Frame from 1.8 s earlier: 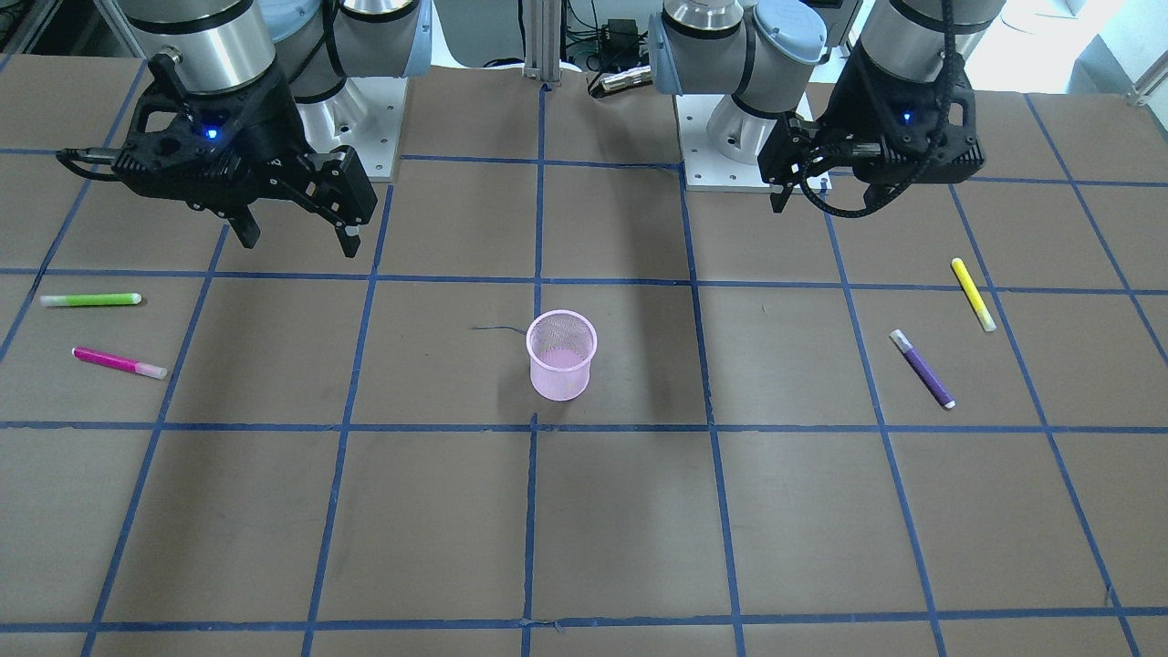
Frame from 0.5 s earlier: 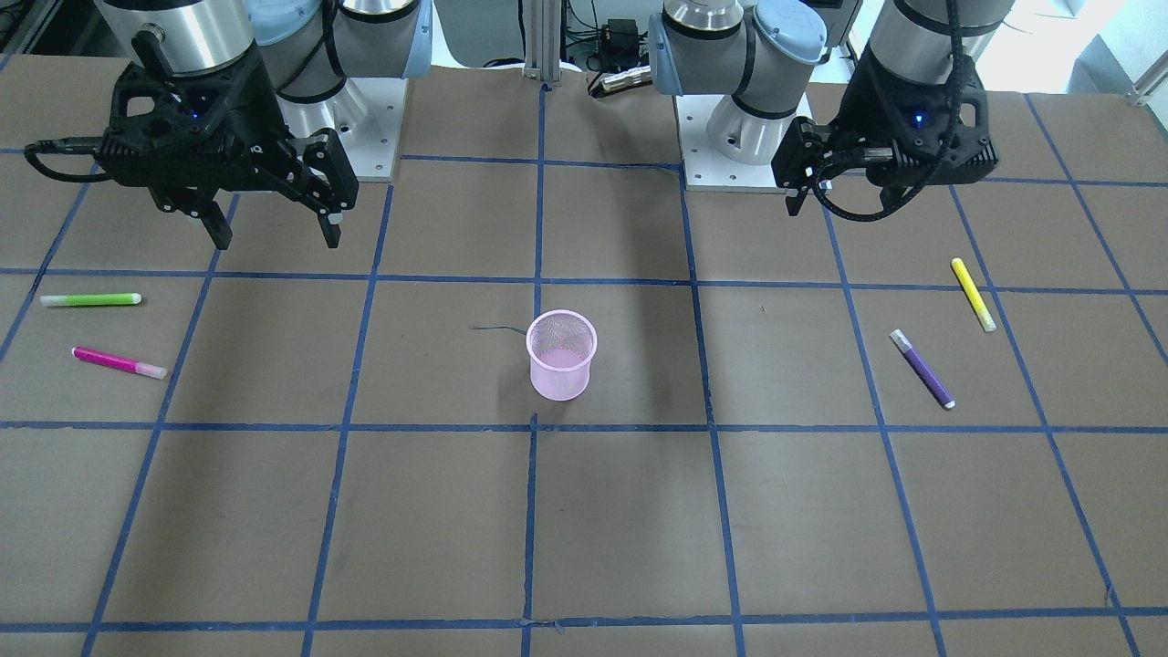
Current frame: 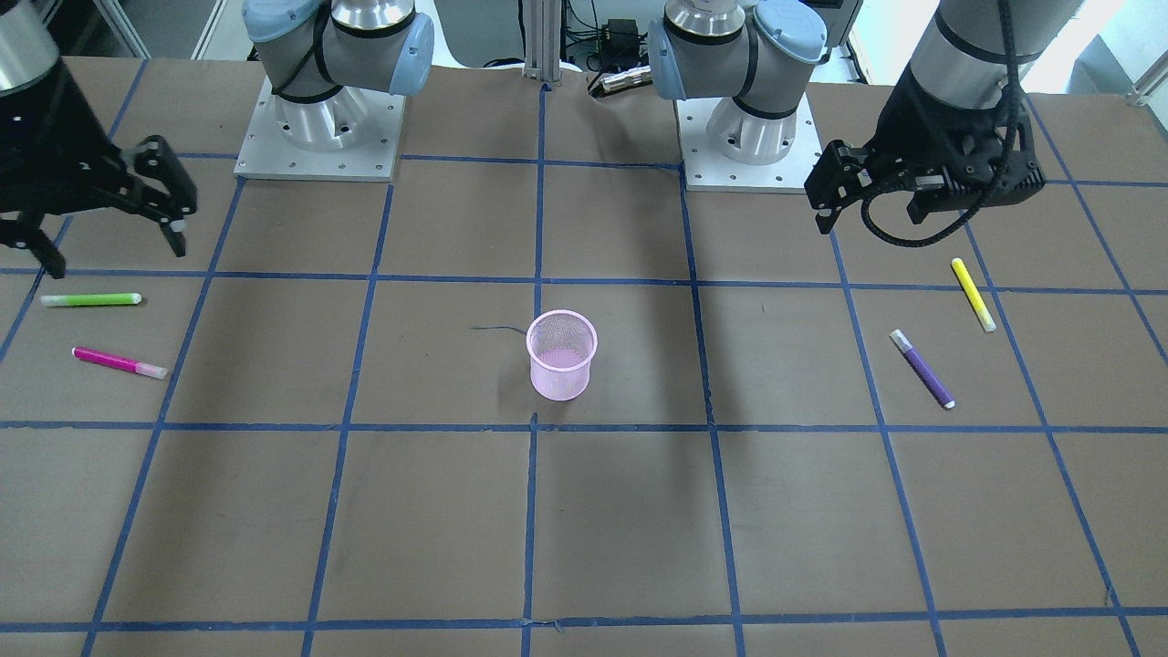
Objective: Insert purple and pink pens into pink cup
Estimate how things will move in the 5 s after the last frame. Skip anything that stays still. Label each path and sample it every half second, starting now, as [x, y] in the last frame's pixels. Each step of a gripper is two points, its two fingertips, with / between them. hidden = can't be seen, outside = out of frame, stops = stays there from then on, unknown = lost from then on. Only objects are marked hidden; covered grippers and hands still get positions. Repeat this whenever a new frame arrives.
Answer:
pink pen: [119, 361] [119, 361] [119, 361] [119, 361] [119, 361] [119, 361] [117, 362] [114, 363] [110, 365] [103, 353] [195, 331]
robot's left gripper: [908, 220]/[825, 229] [981, 267]/[909, 287] [1028, 306]/[974, 336] [1005, 337]/[960, 369] [995, 357]/[953, 389] [974, 371]/[933, 401] [969, 385]/[930, 414] [962, 392]/[931, 415] [952, 393]/[929, 410] [939, 393]/[930, 399] [954, 395]/[947, 400]
robot's right gripper: [177, 250]/[66, 269] [31, 252]/outside [1, 295]/outside [40, 297]/outside [83, 302]/[48, 359] [94, 338]/[63, 387] [95, 348]/[72, 388] [91, 358]/[83, 373] [86, 356]/[78, 371] [67, 343]/[57, 359] [125, 309]/[114, 327]

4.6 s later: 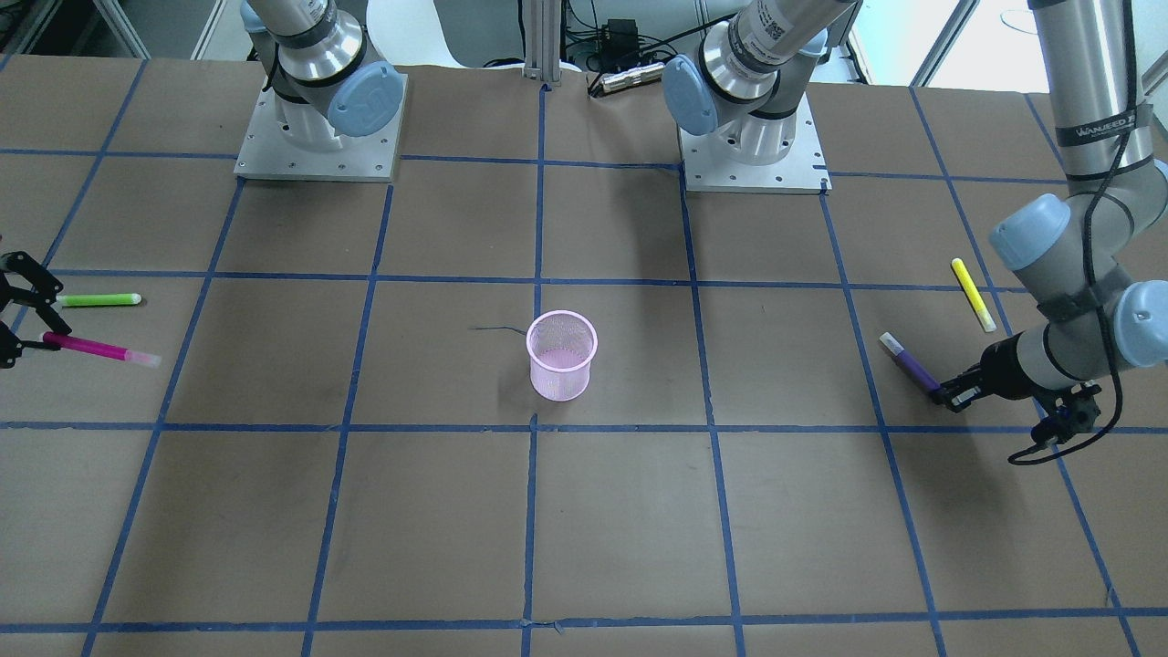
pink pen: [100, 349] [235, 324] [369, 300] [464, 298] [526, 316] [541, 330] [550, 344] stops
purple pen: [914, 369] [932, 365] [950, 361] [958, 360] [958, 360] [958, 363] [958, 367] [911, 382] [787, 376] [662, 369] [590, 366]
robot's left gripper: [939, 393]/[932, 398] [969, 393]/[961, 399] [989, 389]/[980, 394] [989, 388]/[979, 394] [990, 389]/[981, 395] [990, 390]/[981, 395] [994, 394]/[984, 399] [945, 419]/[932, 423] [783, 425]/[767, 427] [629, 392]/[614, 395] [595, 376]/[580, 378]
robot's right gripper: [73, 335]/[63, 351] [161, 298]/[150, 316] [325, 269]/[314, 287] [450, 262]/[442, 277] [492, 280]/[486, 294] [522, 320]/[517, 339] [520, 305]/[504, 354] [432, 269]/[391, 318] [356, 222]/[279, 257] [350, 202]/[252, 210] [349, 205]/[254, 203]

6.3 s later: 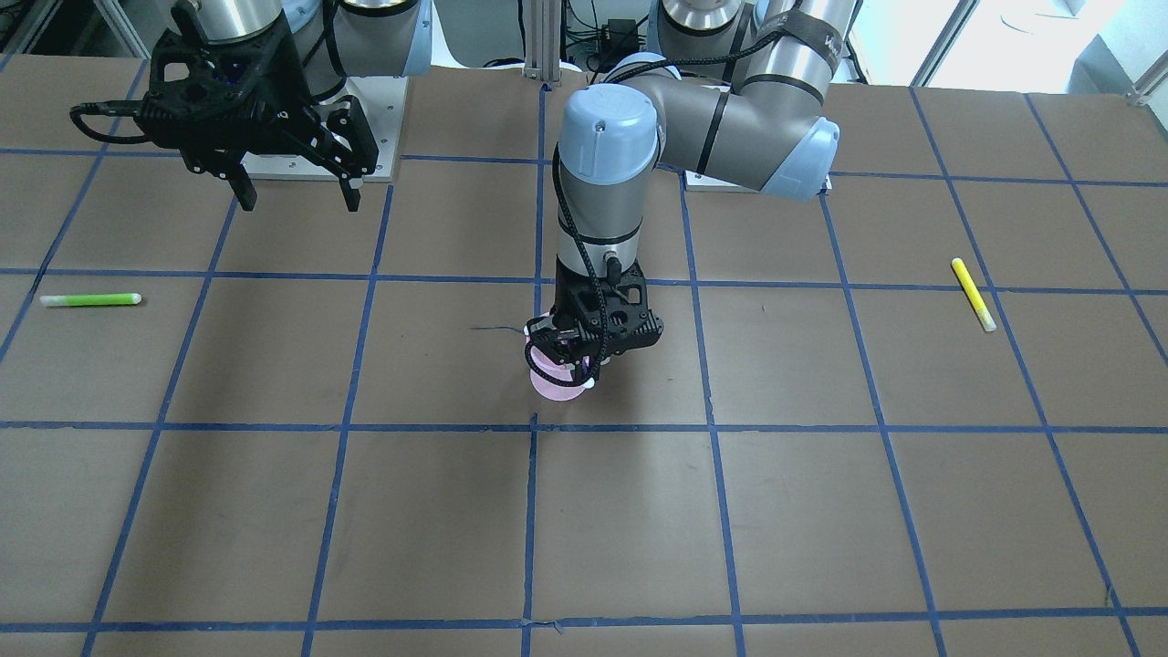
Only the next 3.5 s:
robot's left gripper: [590, 376]/[577, 378] [586, 379]/[573, 382] [592, 371]/[552, 378] [603, 365]/[540, 373] [699, 373]/[622, 385] [837, 322]/[754, 329] [853, 256]/[769, 254] [849, 254]/[766, 251]

